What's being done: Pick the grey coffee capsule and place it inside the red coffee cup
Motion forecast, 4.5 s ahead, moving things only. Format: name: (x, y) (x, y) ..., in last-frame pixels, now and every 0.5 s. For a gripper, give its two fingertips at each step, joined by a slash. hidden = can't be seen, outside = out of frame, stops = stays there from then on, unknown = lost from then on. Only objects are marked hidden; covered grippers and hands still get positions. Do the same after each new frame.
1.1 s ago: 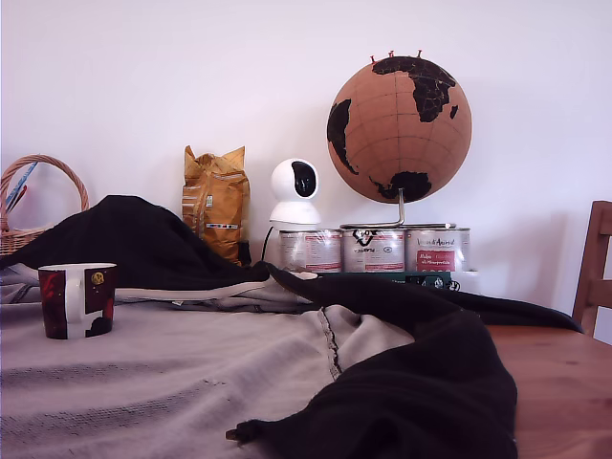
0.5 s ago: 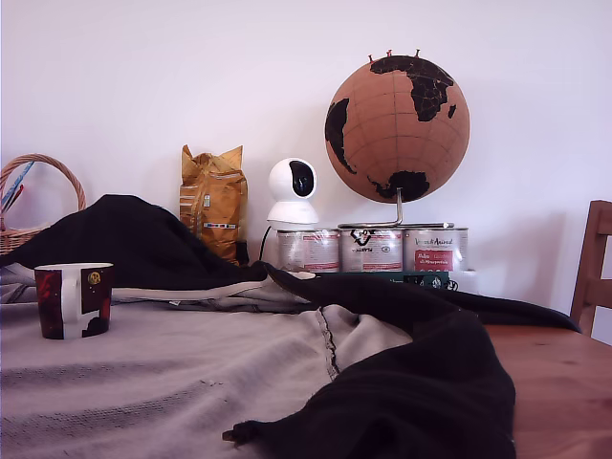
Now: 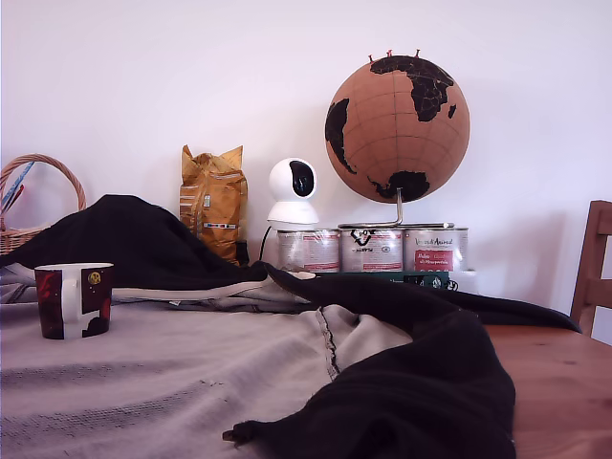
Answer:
gripper: outside outside outside outside outside/(2, 331) outside/(20, 256) (72, 222)/(89, 218) (79, 253)/(100, 248) (67, 239)/(109, 230) (67, 167)/(82, 163)

